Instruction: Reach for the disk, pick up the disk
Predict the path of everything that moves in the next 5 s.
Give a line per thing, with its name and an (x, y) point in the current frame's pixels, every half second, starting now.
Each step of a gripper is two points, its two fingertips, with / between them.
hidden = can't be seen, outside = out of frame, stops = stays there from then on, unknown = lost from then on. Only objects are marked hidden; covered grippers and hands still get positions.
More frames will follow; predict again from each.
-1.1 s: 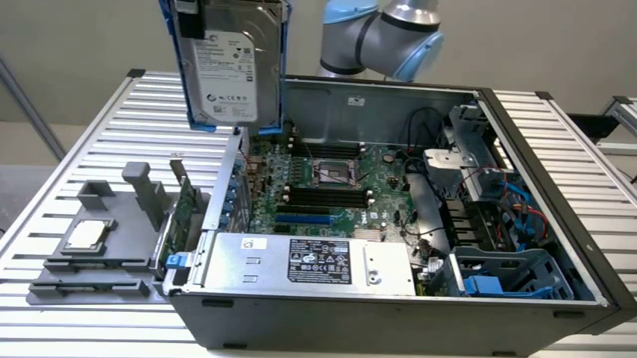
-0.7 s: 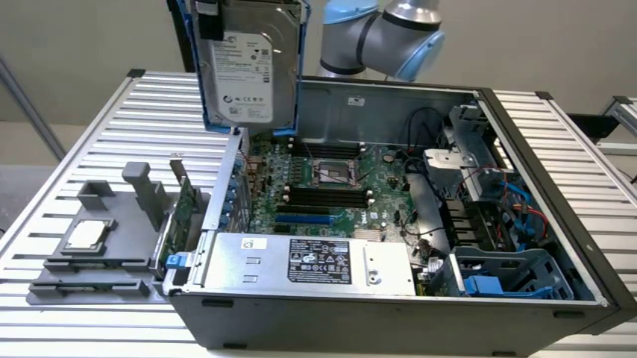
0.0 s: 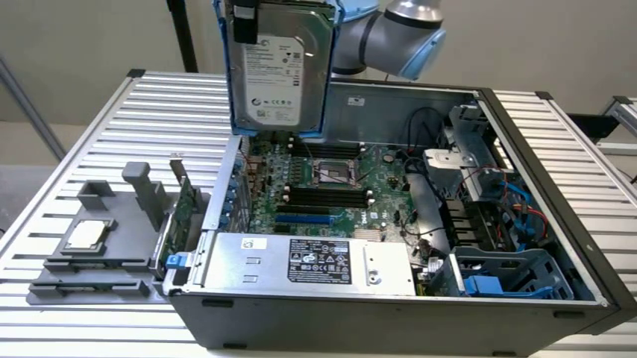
hard disk in blue caddy: (279, 65) (300, 68) (322, 71) (344, 75) (367, 78) (390, 82) (408, 88) (421, 94) (437, 101) (454, 109) (471, 117)
gripper: (252, 40)/(251, 52) (275, 43)/(275, 55) (297, 45)/(298, 57) (319, 47)/(322, 59) (342, 50)/(345, 62) (364, 54)/(368, 67) (380, 60)/(385, 73) (394, 66)/(400, 79) (409, 72)/(415, 86) (426, 79)/(433, 93) (445, 86)/(454, 102)

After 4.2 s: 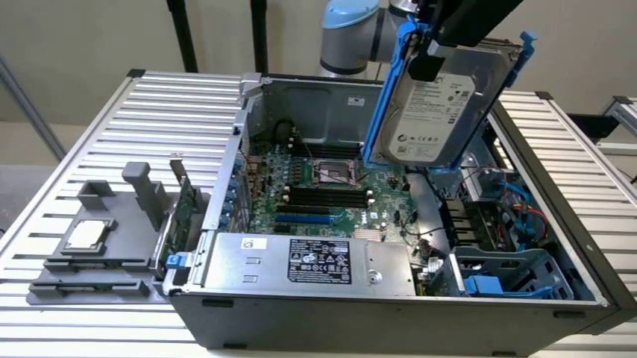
hard disk in blue caddy: (443, 103) (461, 112) (479, 121) (496, 129) (515, 138) (535, 146) (559, 153) (578, 160) (579, 165) (579, 171) (579, 176)
gripper: (415, 75)/(422, 89) (434, 82)/(442, 97) (452, 90)/(461, 106) (467, 100)/(478, 117) (486, 111)/(498, 129) (509, 121)/(522, 141) (535, 128)/(549, 148) (560, 133)/(576, 153) (565, 135)/(581, 156) (561, 140)/(575, 161) (557, 146)/(569, 167)

